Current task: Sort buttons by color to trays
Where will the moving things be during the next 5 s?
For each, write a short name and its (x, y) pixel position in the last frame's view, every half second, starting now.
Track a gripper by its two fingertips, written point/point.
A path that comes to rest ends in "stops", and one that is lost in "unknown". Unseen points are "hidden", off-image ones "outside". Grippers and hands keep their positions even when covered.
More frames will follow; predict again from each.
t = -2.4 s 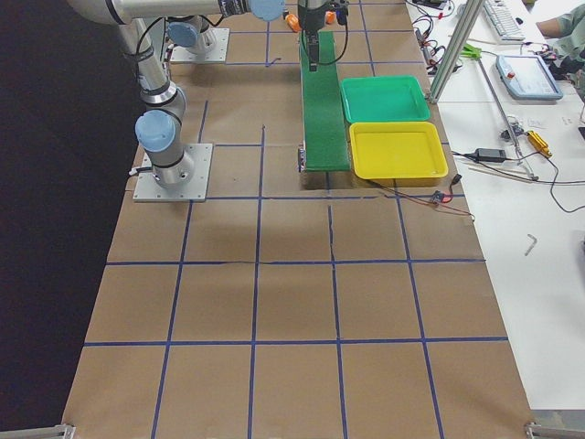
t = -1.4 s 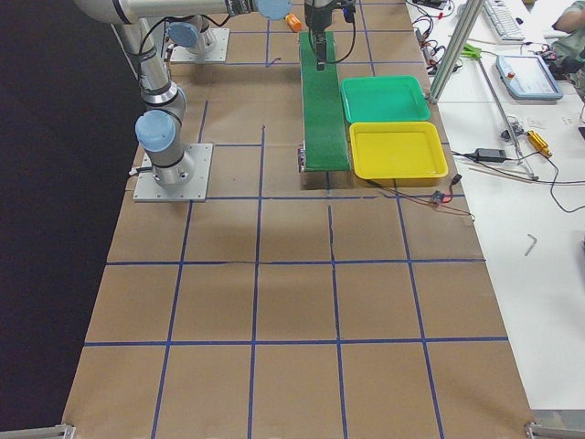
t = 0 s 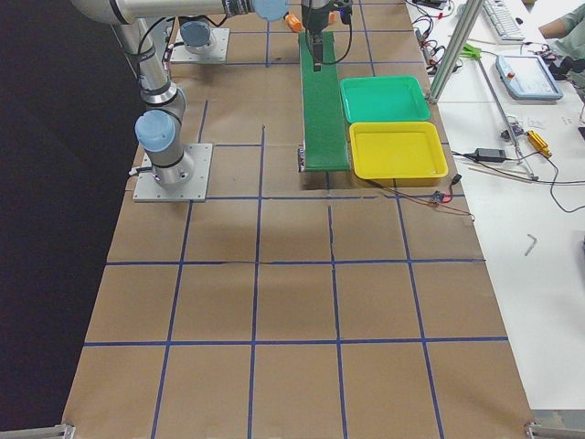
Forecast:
robot's left gripper: outside outside/(302, 1) (307, 12)/(294, 16) (303, 20)/(290, 24) (301, 26)/(289, 28) (303, 23)/(296, 25) (318, 17)/(309, 19) (322, 25)/(312, 26) (320, 37)/(309, 37) (325, 33)/(306, 32) (322, 8)/(305, 9)
robot's right gripper: (315, 53)/(317, 71) (314, 53)/(317, 71) (314, 53)/(317, 71) (314, 53)/(317, 71) (313, 54)/(316, 72) (312, 55)/(315, 72) (307, 58)/(314, 76) (295, 61)/(314, 74) (297, 70)/(322, 75) (303, 77)/(329, 78) (297, 71)/(323, 72)

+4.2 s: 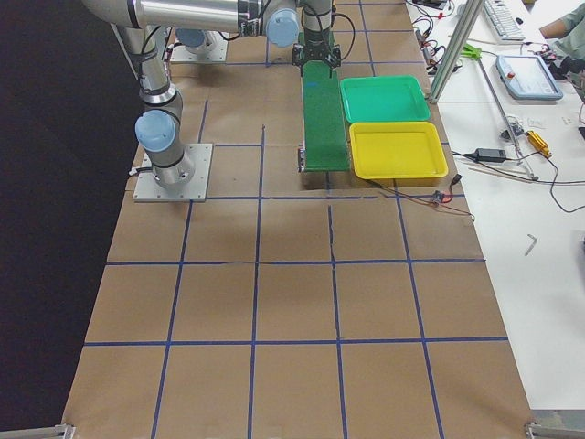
orange cylinder: hidden hidden hidden (317, 62) (318, 70) (318, 77) (319, 85) (319, 93) (320, 101) (321, 110) (321, 119)
robot's left gripper: (319, 39)/(308, 38) (326, 21)/(307, 21) (314, 2)/(298, 4) (296, 9)/(281, 9) (292, 19)/(278, 18) (288, 20)/(280, 20) (303, 9)/(298, 9) (320, 18)/(313, 17) (318, 35)/(311, 34) (320, 37)/(310, 36) (328, 21)/(310, 20)
robot's right gripper: (303, 75)/(329, 76) (301, 75)/(326, 76) (292, 70)/(318, 70) (286, 73)/(311, 74) (288, 70)/(314, 71) (290, 69)/(316, 69) (286, 72)/(311, 73) stops

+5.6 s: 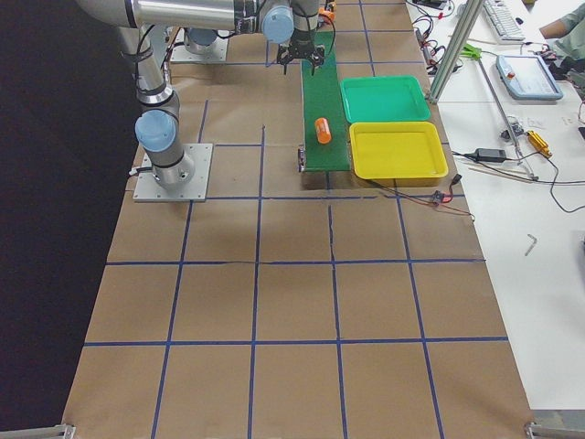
orange cylinder: (323, 131) (324, 140) (326, 163) (329, 186) (331, 203) stops
yellow push button: (314, 58) (315, 67) (316, 74) (317, 82) (317, 90) (318, 99) (319, 108) (331, 114) (350, 118) (370, 123) (383, 149)
robot's left gripper: (323, 13)/(306, 10) (322, 16)/(305, 10) (323, 24)/(308, 16) (321, 30)/(308, 24) (320, 29)/(313, 26) (320, 20)/(313, 18) (322, 28)/(315, 28) (323, 39)/(312, 38) (329, 25)/(312, 25) (328, 9)/(313, 13) (333, 8)/(320, 15)
robot's right gripper: (286, 73)/(311, 74) (294, 74)/(319, 74) (300, 75)/(324, 74) (302, 74)/(325, 73) (302, 83)/(323, 82) (304, 94)/(326, 94) (308, 110)/(328, 111) (317, 119)/(327, 119) (328, 117)/(339, 115) (362, 126)/(373, 123) (378, 151)/(390, 149)

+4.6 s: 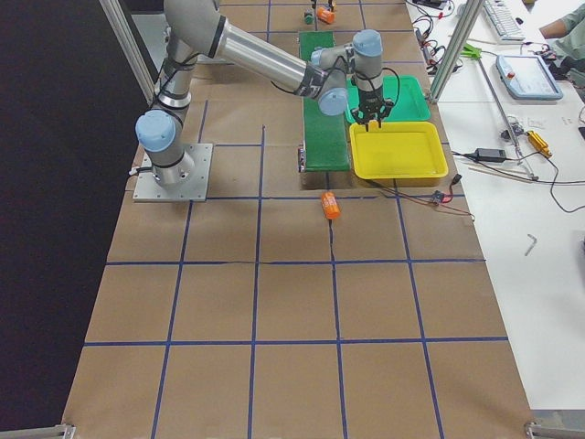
yellow push button: (373, 123) (385, 154) (383, 165) stops
green push button: (319, 54) (320, 62) hidden hidden hidden (323, 94) (323, 102) (325, 112) (327, 121) (334, 127) (349, 114)
robot's left gripper: (328, 8)/(314, 12) (333, 9)/(320, 16) (331, 16)/(319, 22) (329, 16)/(322, 19) (336, 16)/(327, 17) (333, 36)/(322, 35) (323, 47)/(312, 46) (321, 45)/(308, 43) (321, 25)/(304, 24) (317, 16)/(301, 15) (315, 15)/(300, 13)
robot's right gripper: (368, 130)/(378, 127) (378, 153)/(390, 150) (370, 138)/(395, 134) (343, 92)/(368, 93) (316, 74)/(340, 77) (307, 78)/(330, 79) (309, 98)/(331, 95) (314, 112)/(336, 109) (321, 124)/(334, 124) (328, 131)/(336, 131) (343, 119)/(352, 118)

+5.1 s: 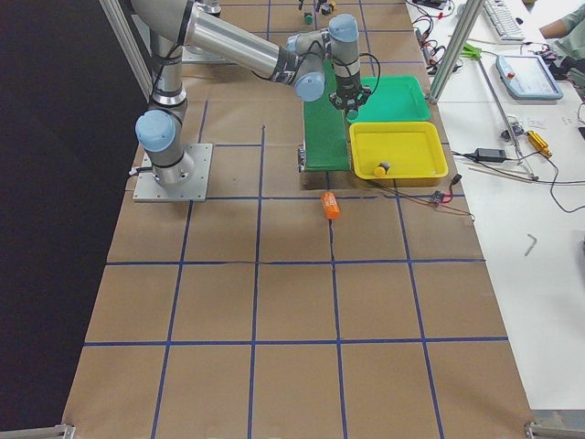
orange cylinder: hidden hidden (318, 88) (319, 95) (320, 103) (321, 112) (321, 121) (322, 130) (323, 141) (323, 153) (324, 164)
green push button: (308, 17) (308, 17) (308, 17) hidden hidden hidden hidden hidden (324, 58) (324, 63) (325, 69)
robot's left gripper: (315, 15)/(300, 13) (317, 17)/(301, 15) (315, 20)/(300, 18) (312, 21)/(303, 20) (316, 16)/(309, 15) (324, 19)/(315, 18) (326, 36)/(318, 35) (331, 39)/(316, 38) (330, 19)/(313, 18) (326, 11)/(309, 7) (327, 13)/(311, 8)
robot's right gripper: (347, 115)/(356, 114) (362, 95)/(370, 93) (358, 93)/(369, 90) (355, 82)/(378, 76) (335, 75)/(359, 73) (310, 67)/(335, 68) (303, 62)/(329, 64) (303, 63)/(328, 65) (302, 65)/(327, 68) (307, 71)/(331, 72) (310, 73)/(333, 74)

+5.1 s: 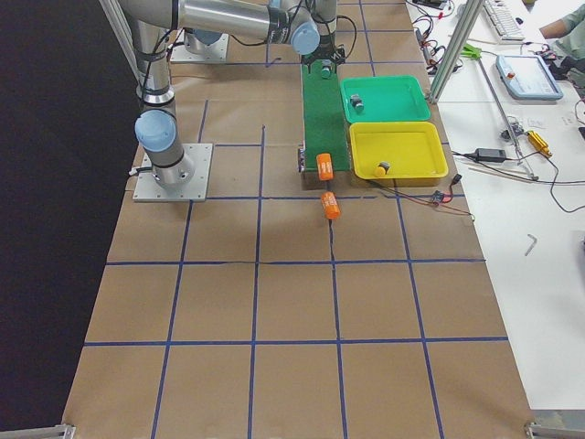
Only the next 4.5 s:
orange cylinder: (324, 166) (337, 189) (348, 189) (354, 185) stops
green push button: (325, 69) (326, 78) (327, 85) (328, 93) (329, 102) (333, 112) (345, 112) (358, 105) (371, 98) (374, 95)
robot's left gripper: (328, 13)/(312, 8) (333, 11)/(318, 6) (334, 14)/(320, 9) (330, 17)/(323, 14) (327, 14)/(320, 12) (326, 15)/(318, 14) (328, 30)/(321, 30) (325, 41)/(312, 41) (326, 30)/(310, 34) (318, 10)/(309, 18)
robot's right gripper: (311, 72)/(334, 73) (313, 71)/(335, 71) (315, 77)/(337, 76) (320, 88)/(341, 86) (325, 100)/(347, 100) (328, 114)/(342, 114) (334, 122)/(344, 121) (347, 117)/(358, 115) (365, 103)/(376, 100) (371, 97)/(381, 94)

